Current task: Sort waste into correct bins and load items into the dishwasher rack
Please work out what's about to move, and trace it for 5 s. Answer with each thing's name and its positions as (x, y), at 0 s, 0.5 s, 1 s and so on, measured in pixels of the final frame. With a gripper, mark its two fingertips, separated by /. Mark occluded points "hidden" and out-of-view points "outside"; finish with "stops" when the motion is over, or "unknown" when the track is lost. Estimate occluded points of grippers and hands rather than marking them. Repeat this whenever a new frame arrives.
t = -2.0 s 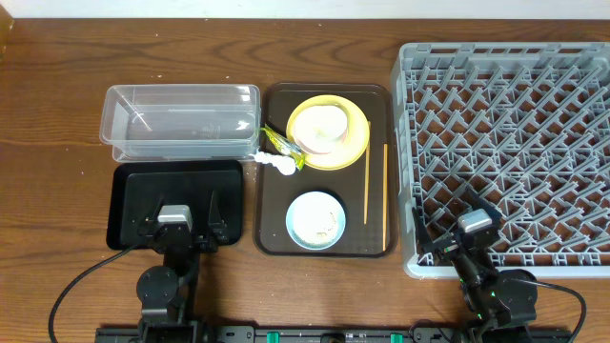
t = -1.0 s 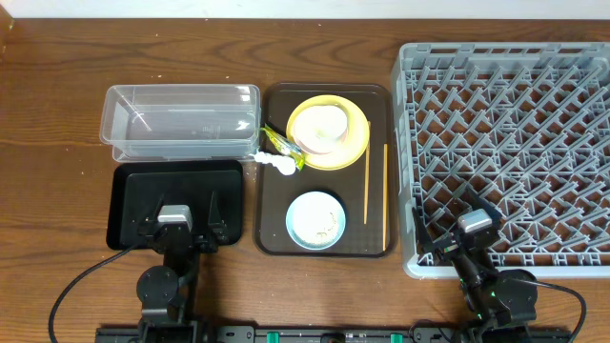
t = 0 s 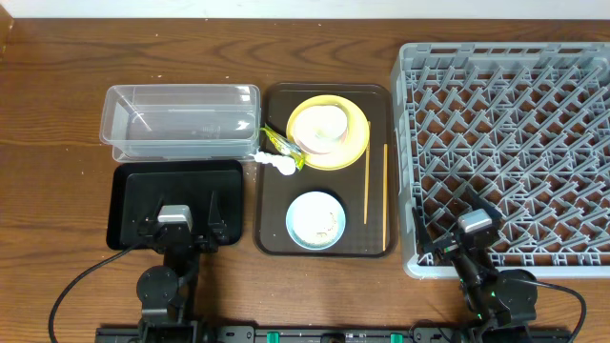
robot's left gripper: (165, 195)/(214, 194) (165, 195)/(214, 194) (177, 191)/(226, 196) (188, 175)/(235, 186) (241, 130)/(271, 133) (266, 156)/(272, 153) (247, 172)/(263, 164) (255, 166)/(272, 157) (260, 168)/(275, 157) (271, 164)/(287, 154) (270, 162)/(286, 152)

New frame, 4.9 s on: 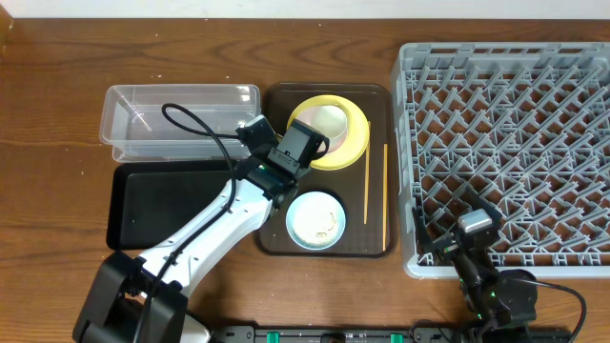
robot's left gripper: (270, 163)/(286, 153) (271, 165)/(287, 156) (274, 165)/(290, 156) (275, 168)/(291, 158) (274, 170)/(291, 160) (273, 175)/(291, 165) (264, 192)/(279, 184) (260, 191)/(279, 182) (259, 181)/(282, 168) (259, 184)/(282, 172) (264, 185)/(285, 173)

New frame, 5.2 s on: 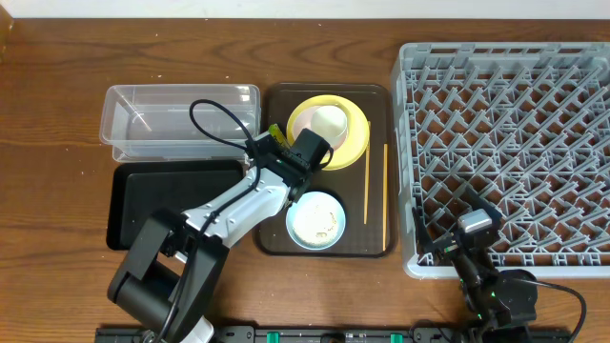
robot's left gripper: (266, 184)/(285, 174) (271, 185)/(284, 178) (274, 183)/(280, 180) (276, 178)/(276, 178) (262, 153)/(263, 152) (212, 125)/(213, 124) (198, 118)/(207, 108) (221, 134)/(241, 117) (257, 185)/(279, 175) (271, 195)/(290, 187) (272, 187)/(291, 180)

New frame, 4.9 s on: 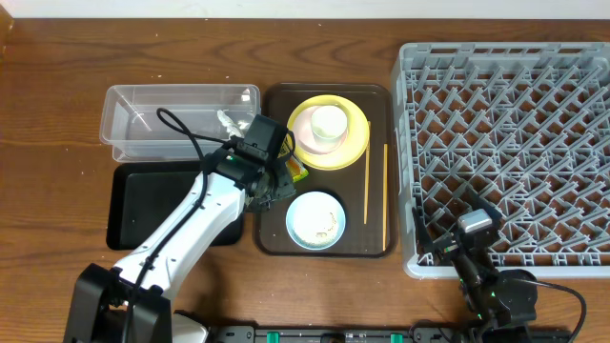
yellow-green snack wrapper: (286, 155) hidden hidden hidden hidden hidden hidden (279, 107) (201, 92) (197, 130) (197, 130)
robot's left gripper: (269, 191)/(287, 183) (282, 178)/(306, 171) (285, 173)/(308, 167) (279, 169)/(302, 163) (281, 163)/(303, 156) (287, 165)/(301, 161) (295, 161)/(296, 160) (283, 127)/(284, 126) (211, 110)/(213, 108) (199, 111)/(214, 100) (272, 160)/(289, 154)

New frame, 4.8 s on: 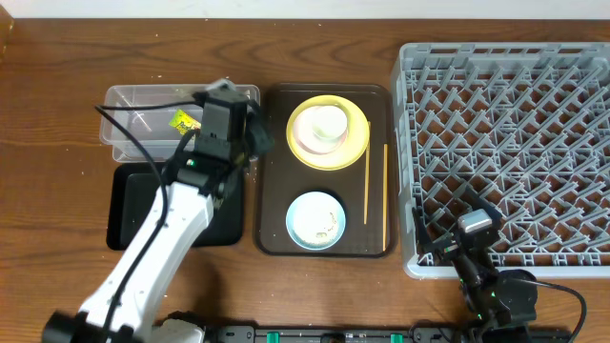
light blue bowl: (315, 220) (315, 220) (315, 220) (315, 220) (315, 220) (315, 220) (315, 220) (311, 219) (303, 216) stops
robot's left gripper: (246, 127)/(263, 119) (286, 203)/(304, 198) (304, 222)/(323, 222) (307, 223)/(327, 223) (306, 228)/(326, 228) (326, 223)/(345, 223) (334, 227)/(353, 229) (332, 228)/(350, 229) (319, 223)/(333, 224) (318, 219)/(332, 220) (321, 215)/(335, 217)

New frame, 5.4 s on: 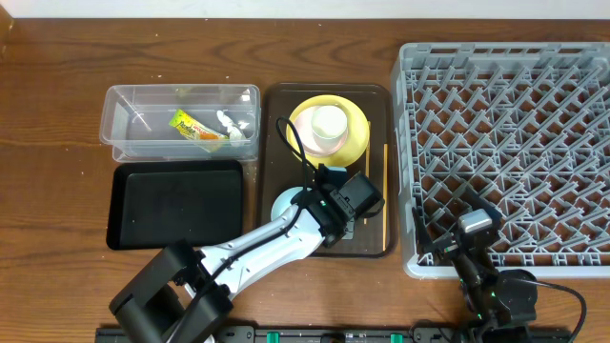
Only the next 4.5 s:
light blue bowl: (300, 215) (300, 215) (299, 215) (297, 213) (256, 198) (203, 189) (191, 191) (192, 186) (190, 181) (188, 177)
rice and food scraps: hidden hidden hidden hidden hidden hidden (186, 198) (182, 195) (178, 206) (175, 220)
robot's left gripper: (322, 215)/(335, 217) (325, 215)/(334, 216) (327, 216)/(330, 217) (326, 216)/(327, 216) (297, 188)/(298, 188) (216, 172)/(218, 171) (201, 171)/(202, 171) (191, 164)/(191, 163) (178, 170)/(178, 170) (178, 163)/(178, 163)

